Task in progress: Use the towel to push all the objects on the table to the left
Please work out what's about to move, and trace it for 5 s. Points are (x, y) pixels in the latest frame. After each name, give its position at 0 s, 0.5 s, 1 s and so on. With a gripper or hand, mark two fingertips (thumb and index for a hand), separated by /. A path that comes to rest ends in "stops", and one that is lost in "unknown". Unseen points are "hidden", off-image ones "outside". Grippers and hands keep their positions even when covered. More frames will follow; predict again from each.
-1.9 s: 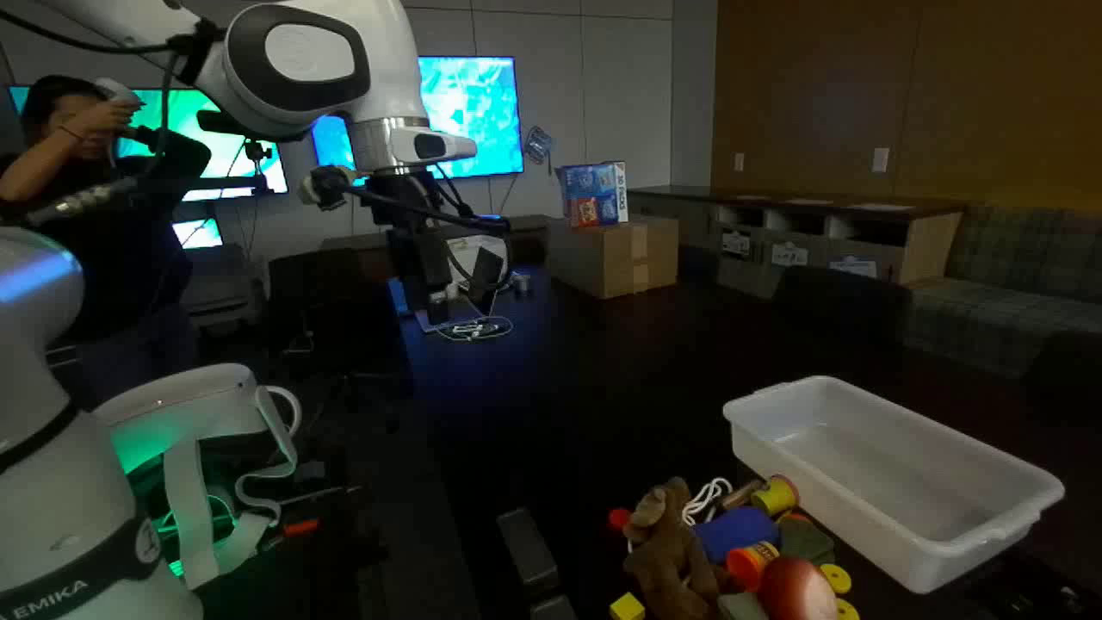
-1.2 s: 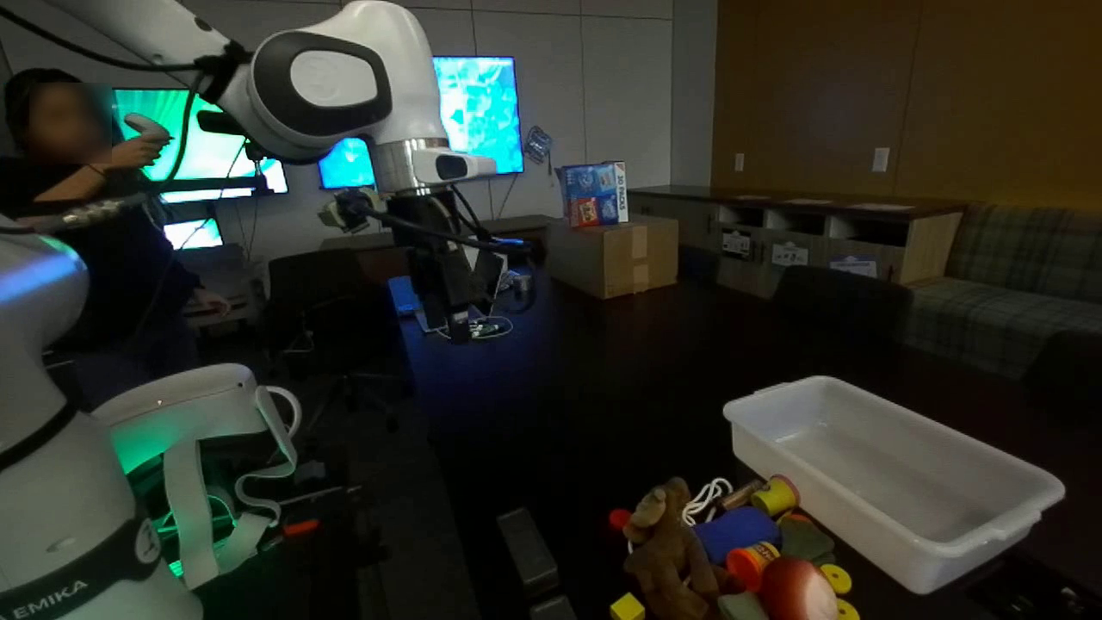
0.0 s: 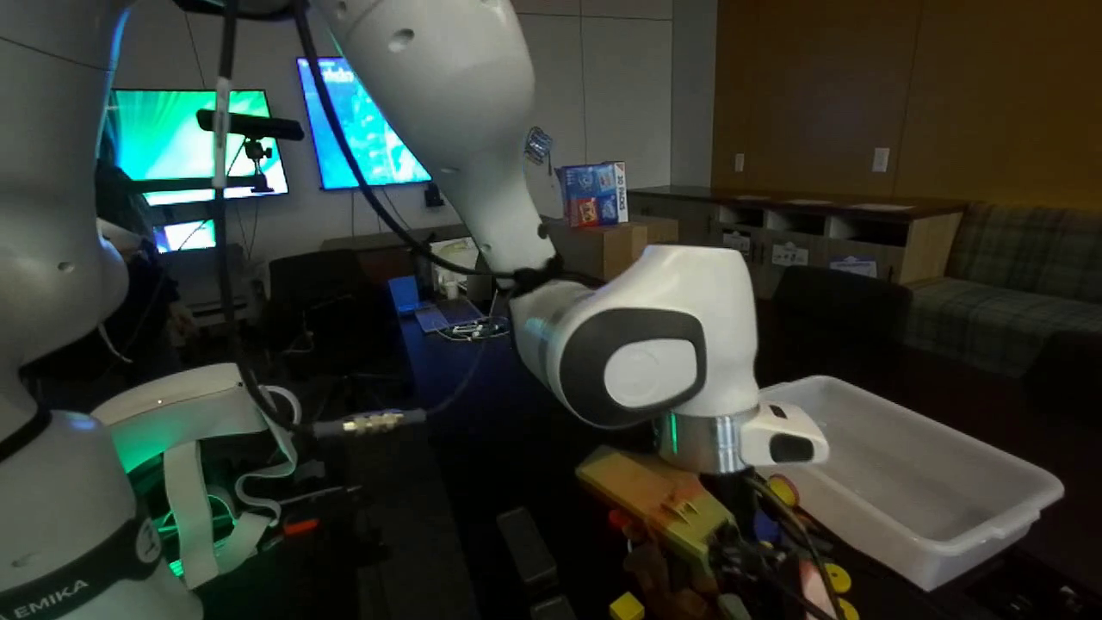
brown plush toy: (668, 551) (668, 551) (668, 551) (668, 551) (668, 551) (668, 551) (668, 551) (668, 551) (668, 551) (659, 532) (646, 506)
yellow cube: (627, 608) (627, 608) (627, 608) (627, 608) (627, 608) (627, 608) (627, 608) (627, 608) hidden hidden (616, 579)
grey block: (525, 548) (525, 548) (525, 548) (525, 548) (525, 548) (525, 548) (525, 548) (523, 540) (517, 519) hidden hidden
grey block: (554, 615) (554, 615) (554, 615) (554, 615) (554, 615) (554, 615) (554, 615) (549, 606) (534, 579) hidden hidden
hand on the left: outside outside outside outside outside outside outside outside (162, 226)/(177, 234) (174, 213)/(190, 221) (191, 197)/(206, 202)
gripper: outside/(679, 588) outside outside outside outside outside outside outside outside (512, 607)/(511, 606) (502, 514)/(501, 513)

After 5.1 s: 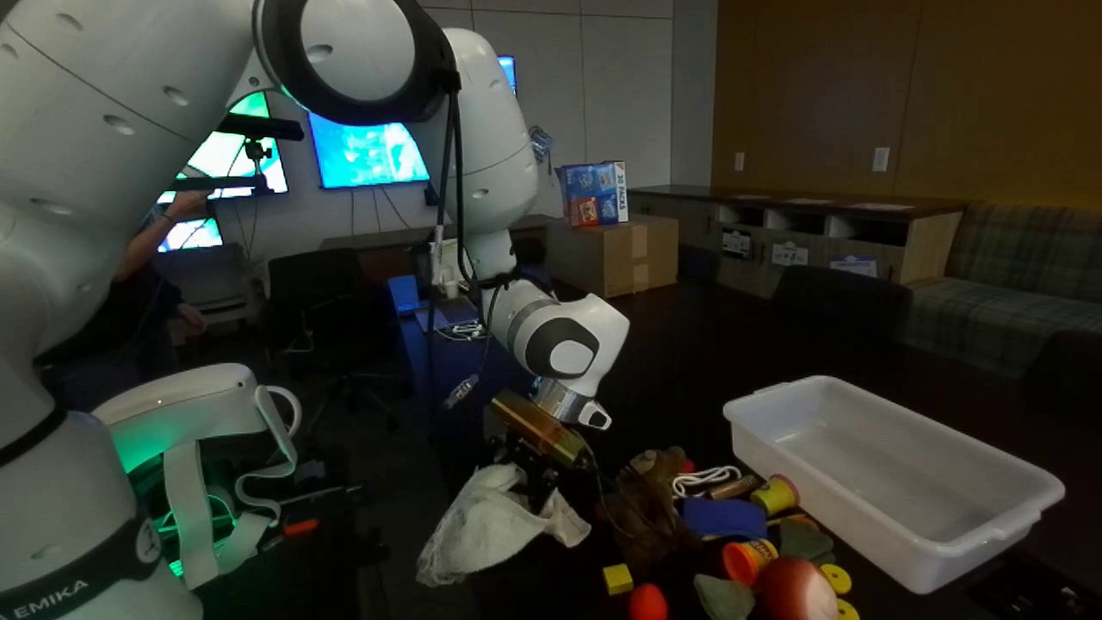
white towel: (492, 524) (531, 500) (578, 489) (679, 563) (728, 608) (708, 612) (672, 591) (616, 531) (572, 468) (565, 433) (595, 410)
brown plush toy: (644, 503) (642, 501) (640, 499) (637, 496) (637, 496) (636, 495) (629, 488) (616, 453) (601, 410) (595, 401) (594, 400)
red round fruit with tag: (796, 594) (796, 594) (796, 594) (796, 594) hidden (790, 589) (762, 563) (704, 516) (662, 481) (660, 491) (661, 496)
yellow cube: (616, 579) (616, 579) (616, 579) (616, 579) (616, 579) (616, 579) hidden (541, 484) (516, 468) (503, 461) (499, 460)
blue block: (723, 518) (720, 515) (718, 512) hidden (715, 512) (715, 509) (719, 495) (704, 469) stops
white cord: (706, 480) (706, 479) (706, 477) hidden hidden (697, 477) hidden (672, 434) (649, 419) (641, 413) (637, 412)
yellow tub with orange lid: (749, 561) (749, 561) (749, 561) hidden hidden hidden (742, 522) (715, 498) (700, 485) stops
green leafy toy: (802, 539) (802, 539) (802, 539) hidden hidden hidden (799, 534) (761, 531) (727, 526) stops
red toy strawberry: (647, 604) (643, 604) (639, 603) hidden (639, 600) (631, 592) (600, 545) (564, 494) (527, 451) (515, 437) (516, 433)
grey block: hidden hidden (498, 458) (498, 458) (498, 458) (498, 458) (498, 458) (498, 458) (489, 458) (476, 458) (472, 458)
hand on the left: (193, 195)/(208, 200) outside outside outside (155, 225)/(172, 233) (185, 235)/(201, 242) (216, 215)/(231, 222) (245, 210)/(261, 217) (253, 198)/(267, 204) outside outside
gripper: (500, 506)/(499, 505) (518, 459)/(517, 458) (589, 456)/(588, 455) (699, 528)/(697, 526) outside outside (673, 589)/(673, 589) (618, 517)/(617, 516) (566, 452)/(565, 452) (556, 408)/(556, 408) (596, 374)/(596, 373)

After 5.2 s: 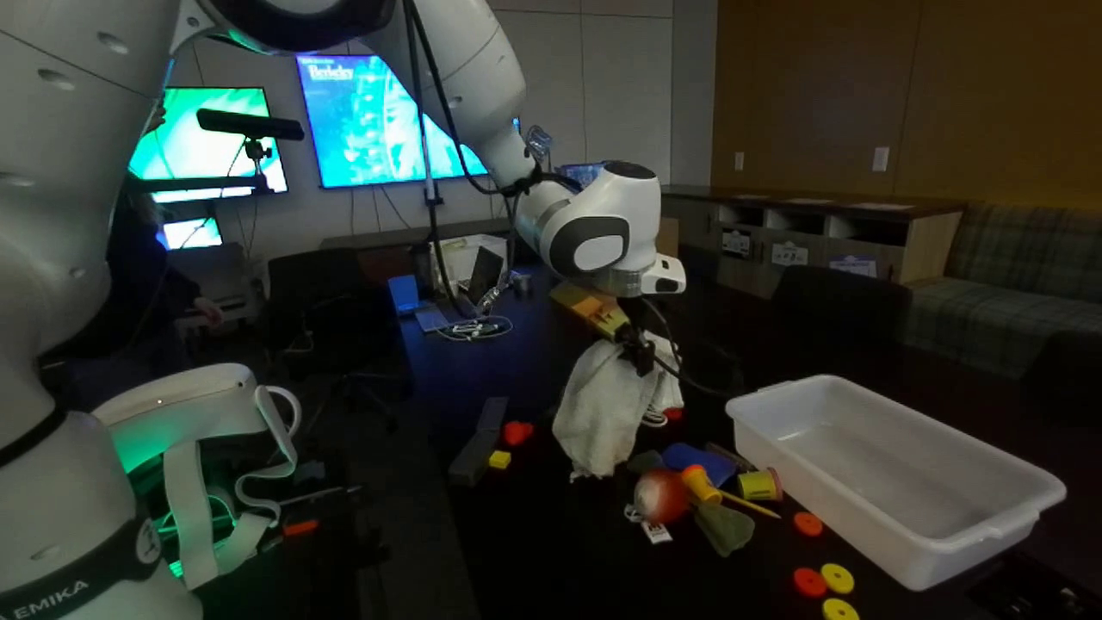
white towel: (613, 403) (723, 411) (882, 502) (913, 584) (921, 610) (897, 603) (824, 573) (748, 512) (676, 458) (630, 428) (606, 415)
brown plush toy: (594, 400) (594, 400) (594, 400) (594, 400) (594, 400) (594, 400) (594, 400) (594, 400) (587, 397) (575, 391) (563, 382)
red round fruit with tag: (661, 496) (661, 496) (661, 496) (661, 496) (661, 496) (661, 496) (654, 495) (623, 493) (603, 497) stops
yellow tub with pink lid: (759, 486) (759, 486) (759, 486) (759, 486) hidden hidden hidden hidden hidden (699, 428) (692, 441)
yellow tub with orange lid: (699, 484) (699, 484) (699, 484) (699, 484) (699, 484) hidden (691, 480) (650, 459) (593, 442) (559, 439) (539, 441)
green leafy toy: (723, 525) (723, 525) (723, 525) (723, 525) (723, 525) (723, 525) (712, 517) (660, 483) (601, 460) (570, 457) (565, 462)
orange disc: (808, 522) (808, 522) hidden hidden hidden hidden hidden hidden hidden (728, 441) (728, 441)
hand on the left: outside (133, 92)/(151, 104) (169, 158)/(186, 168) (186, 215)/(201, 224) outside outside outside outside outside outside outside
hand on the right: (212, 307)/(220, 322) (209, 310)/(216, 327) (200, 314)/(207, 331) (193, 317)/(200, 334) (191, 317)/(198, 334) outside (188, 313)/(195, 331) (188, 313)/(195, 331) outside outside (200, 305)/(208, 320)
gripper: (621, 369)/(620, 369) (729, 368)/(728, 368) (888, 437)/(887, 436) (932, 592)/(931, 591) outside outside (820, 570)/(819, 570) (736, 498)/(736, 497) (659, 452)/(659, 451) (601, 426)/(600, 426) (600, 401)/(600, 401)

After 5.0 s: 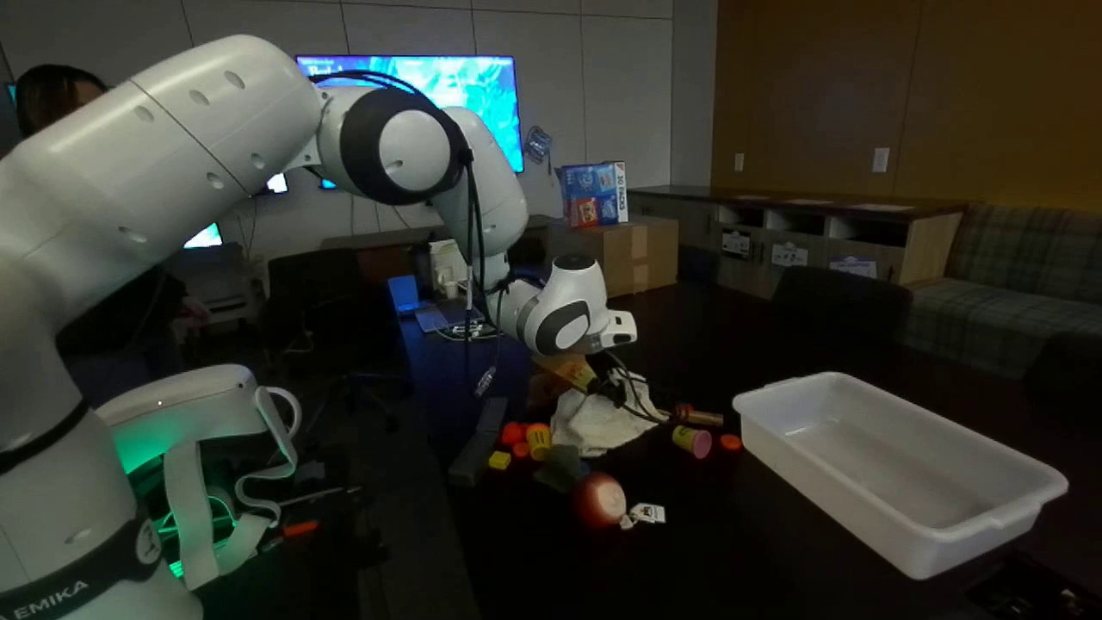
white towel: (606, 415) (631, 407) (727, 437) (800, 555) (749, 602) (685, 593) (622, 545) (568, 489) (559, 453) (593, 442) (653, 465)
red round fruit with tag: (599, 501) (599, 501) (599, 501) (599, 501) (598, 500) (593, 496) (567, 474) (544, 451) hidden (529, 449) (541, 462)
yellow tub with orange lid: (539, 441) (548, 439) (548, 439) (548, 439) hidden hidden (548, 436) hidden hidden (535, 408) (535, 408)
green leafy toy: (565, 462) (561, 462) (561, 462) (561, 462) (561, 462) (560, 462) (558, 462) hidden hidden (529, 424) (532, 428)
hand on the left: outside outside outside (117, 176)/(134, 185) (161, 209)/(178, 218) (191, 204)/(207, 213) (223, 197)/(238, 203) (238, 189)/(252, 195) (223, 173)/(237, 180) (211, 152)/(226, 159) (250, 187)/(265, 193)
gripper: (600, 401)/(600, 401) (648, 375)/(648, 375) (738, 392)/(738, 392) (831, 544)/(830, 543) outside (673, 594)/(672, 593) (608, 521)/(607, 521) (559, 452)/(559, 452) (550, 420)/(550, 420) (610, 410)/(609, 410) (670, 432)/(669, 432)

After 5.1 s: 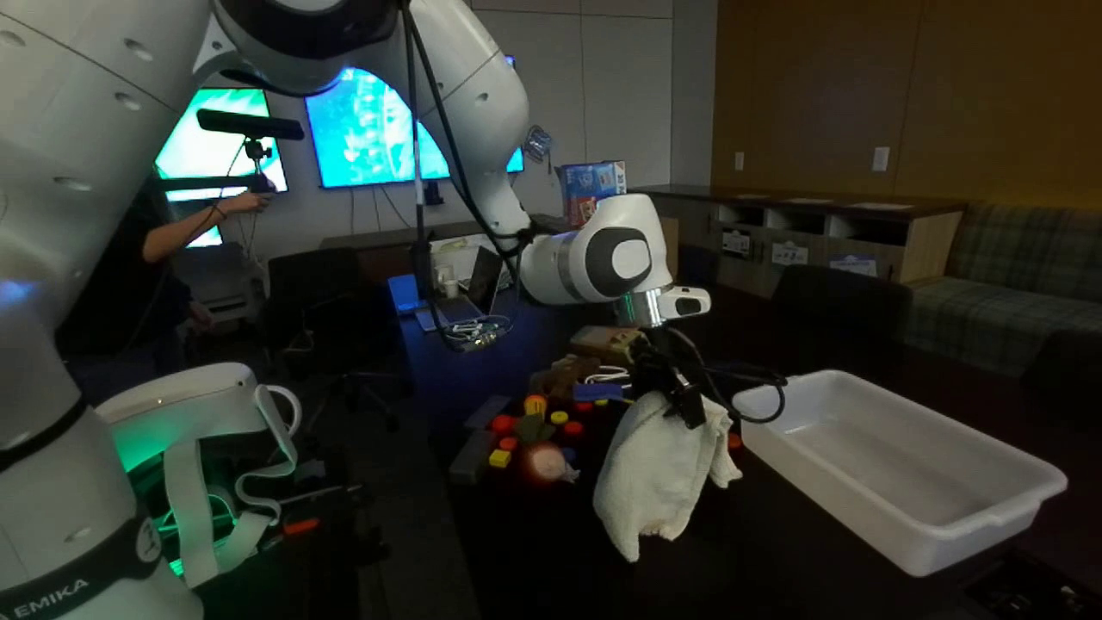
white towel: (661, 468) (661, 480) (673, 482) (668, 459) (660, 432) (651, 405) (675, 355) (769, 326) (816, 379) (859, 439) (880, 467)
hand on the left: (255, 191)/(270, 198) (308, 215)/(324, 221) outside outside outside (306, 146)/(324, 155) (289, 107)/(305, 115) (317, 108)/(332, 115) (264, 92)/(280, 99) (205, 74)/(223, 82) (142, 74)/(162, 83)
gripper: (674, 435)/(673, 435) (676, 447)/(675, 447) (692, 456)/(692, 456) (711, 441)/(710, 441) (689, 418)/(688, 418) (663, 378)/(662, 377) (693, 318)/(692, 318) (787, 282)/(786, 282) (865, 311)/(850, 307) (908, 333)/(869, 322) (924, 318)/(860, 310)

